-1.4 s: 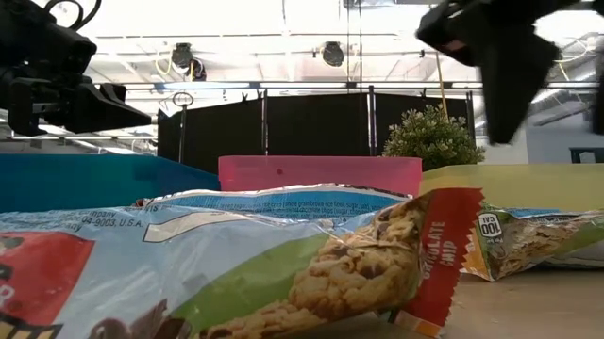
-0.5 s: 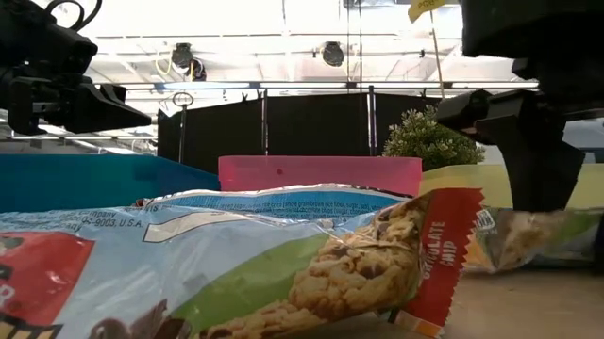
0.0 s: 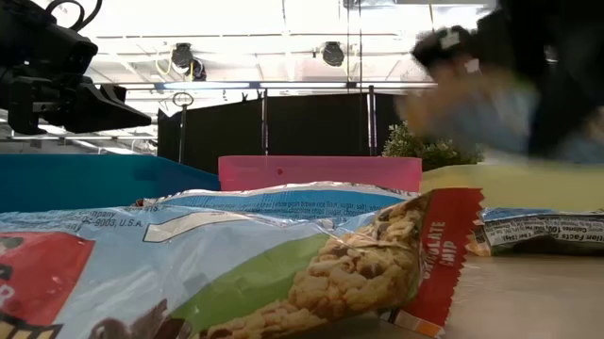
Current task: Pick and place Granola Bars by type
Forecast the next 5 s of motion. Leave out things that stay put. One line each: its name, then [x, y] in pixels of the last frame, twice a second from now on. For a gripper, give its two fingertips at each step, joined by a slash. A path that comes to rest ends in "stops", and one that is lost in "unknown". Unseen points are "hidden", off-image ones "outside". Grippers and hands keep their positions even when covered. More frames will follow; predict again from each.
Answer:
granola bar with orange wrapper ends: [514, 118] [497, 101] [479, 85] [462, 69] [468, 143] [475, 169] hidden hidden hidden hidden hidden
robot's left gripper: [148, 126]/[147, 126] [149, 123]/[148, 124] [149, 123]/[148, 123] [148, 124]/[148, 124] [149, 123]/[148, 123] [150, 119]/[149, 119] [152, 111]/[151, 111] stops
robot's right gripper: [518, 149]/[499, 151] outside [460, 47]/[457, 50] [449, 76]/[448, 77] [463, 154]/[462, 153] [474, 180]/[473, 180] [480, 192]/[479, 192] [483, 207]/[482, 206] [492, 218]/[489, 217] [469, 144]/[466, 145] [470, 64]/[470, 64]

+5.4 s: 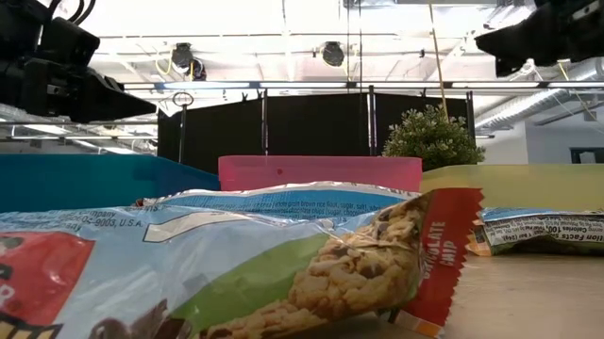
granola bar with dark wrapper ends: hidden hidden hidden hidden hidden hidden hidden hidden [80, 6] [87, 29] [128, 55]
robot's left gripper: [155, 110]/[155, 110] [161, 107]/[161, 107] [170, 25]/[169, 24] [106, 35]/[105, 34] outside outside outside outside outside outside [148, 11]/[142, 6]
robot's right gripper: [480, 42]/[480, 42] [473, 80]/[473, 80] stops

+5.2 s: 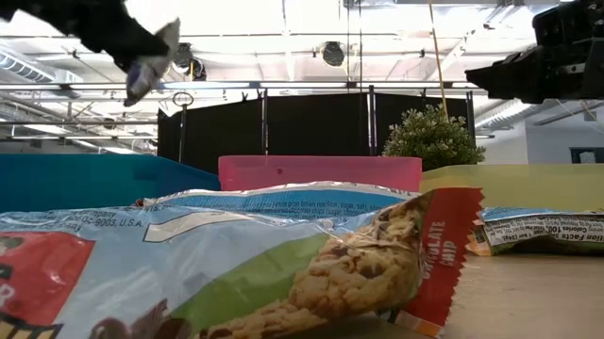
granola bar with dark wrapper ends: [152, 62] [166, 140] hidden hidden hidden hidden hidden hidden hidden hidden hidden
robot's left gripper: [172, 55]/[169, 52] [175, 154]/[173, 153] [152, 199]/[147, 199] [150, 188]/[136, 187] [173, 56]/[172, 56] [157, 100]/[156, 100] [166, 108]/[165, 108] [171, 104]/[171, 104] stops
robot's right gripper: [471, 80]/[471, 80] [471, 79]/[471, 79] [471, 79]/[471, 79] [472, 87]/[472, 87] [471, 89]/[471, 89] [465, 96]/[465, 96] [456, 93]/[456, 93] [418, 65]/[418, 65] [460, 79]/[432, 84] [593, 202]/[528, 185] [596, 281]/[534, 251]

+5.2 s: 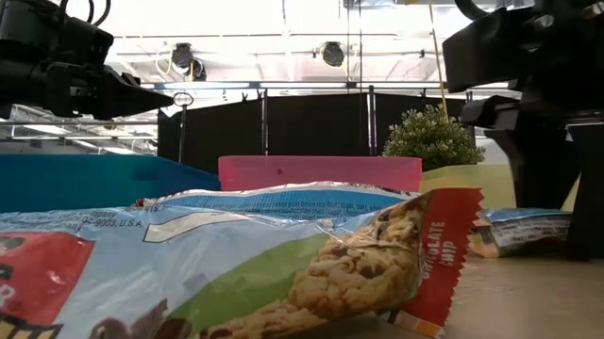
granola bar with orange wrapper ends: [553, 233] [522, 94] [498, 27] [485, 66] [481, 152] hidden hidden hidden hidden hidden hidden
robot's left gripper: [173, 99]/[170, 100] [173, 99]/[170, 100] [173, 99]/[170, 99] [172, 100]/[170, 100] [172, 100]/[170, 100] [172, 101]/[170, 101] [174, 69]/[172, 67] [212, 27]/[204, 18] [204, 115]/[160, 82] [207, 189]/[173, 189] [207, 209]/[171, 213]
robot's right gripper: [598, 288]/[550, 264] [551, 199]/[544, 198] outside [470, 49]/[469, 50] [462, 165]/[462, 165] [490, 216]/[489, 216] [448, 176]/[445, 175] [415, 105]/[411, 108] [428, 84]/[428, 85] [432, 81]/[432, 81] [432, 83]/[432, 83]

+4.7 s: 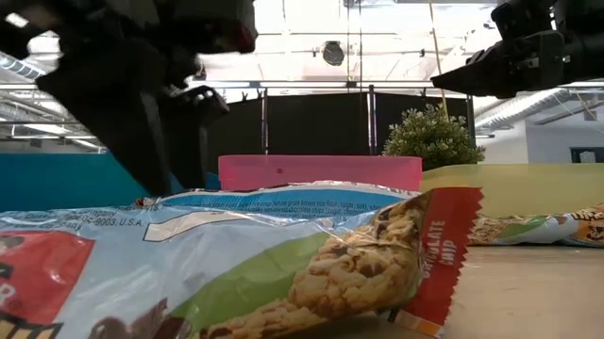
granola bar with red wrapper ends: [196, 212] [196, 212] [203, 214] [249, 171] [295, 127] hidden hidden hidden hidden hidden hidden
robot's left gripper: [204, 198]/[164, 198] [214, 208]/[174, 212] [216, 245]/[179, 257] [164, 226]/[153, 225] [281, 54]/[280, 51] [300, 202]/[300, 203] [307, 174]/[305, 175] [208, 38]/[204, 33] [159, 74]/[159, 74] [162, 82]/[161, 82] [162, 68]/[161, 67]
robot's right gripper: [432, 81]/[432, 81] [432, 82]/[432, 82] [432, 81]/[432, 81] [432, 81]/[432, 81] [432, 81]/[432, 81] [432, 82]/[432, 82] [432, 82]/[432, 82] [433, 86]/[433, 86] [433, 86]/[433, 86] [420, 56]/[420, 56] [510, 117]/[484, 116]

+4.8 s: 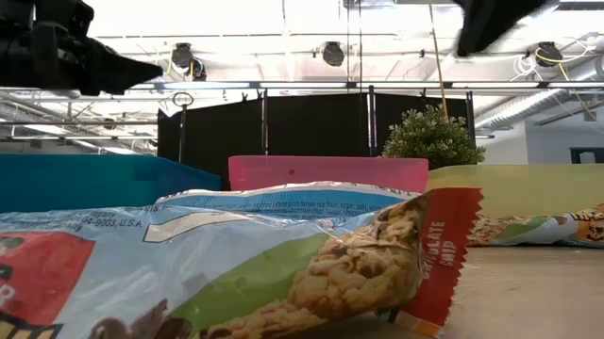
granola bar with orange wrapper ends: [536, 230] [536, 230] [537, 230] [538, 231] [527, 202] [500, 107] [481, 95] hidden hidden hidden hidden
robot's left gripper: [162, 71]/[161, 71] [162, 67]/[161, 67] [162, 68]/[161, 67] [161, 65]/[159, 64] [161, 64]/[159, 64] [160, 64]/[159, 63] [160, 66]/[159, 65] [160, 68]/[158, 66] [161, 76]/[159, 75] [160, 75]/[158, 74] [144, 71]/[140, 70]
robot's right gripper: [461, 61]/[453, 63] [554, 191]/[508, 172] [564, 261]/[522, 235] [568, 278]/[546, 266] [542, 214]/[532, 212] [471, 69]/[467, 70] [465, 84]/[463, 85] [490, 174]/[489, 174] [504, 198]/[499, 197] [426, 51]/[420, 61] [442, 26]/[441, 26]

